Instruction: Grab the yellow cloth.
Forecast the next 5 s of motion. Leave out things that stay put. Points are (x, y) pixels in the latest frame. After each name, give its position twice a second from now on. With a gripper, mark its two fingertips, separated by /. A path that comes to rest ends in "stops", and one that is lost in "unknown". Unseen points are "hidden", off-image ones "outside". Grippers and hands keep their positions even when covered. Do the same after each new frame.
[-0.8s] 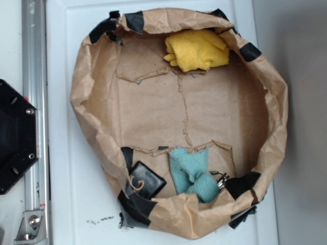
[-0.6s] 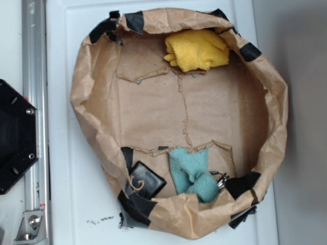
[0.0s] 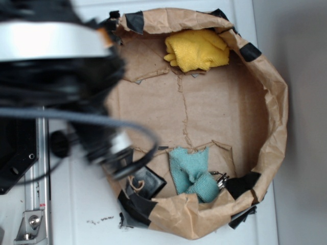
black robot gripper: (72, 89)/(110, 79) (146, 79)/(186, 62) (168, 63)/(208, 47) (181, 55)/(219, 41) (181, 50)/(221, 43) (179, 45)/(220, 45) (179, 46)/(220, 46) (180, 48)/(218, 56) (186, 51)/(216, 59) (193, 54)/(209, 58) (196, 54)/(207, 58)

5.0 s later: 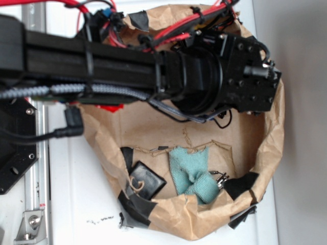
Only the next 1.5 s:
yellow cloth: (200, 47) (207, 79) (218, 116) (211, 126)
black robot gripper: (196, 54)/(207, 58) (199, 83)/(211, 87) (206, 116)/(219, 119) (198, 118)/(212, 119)

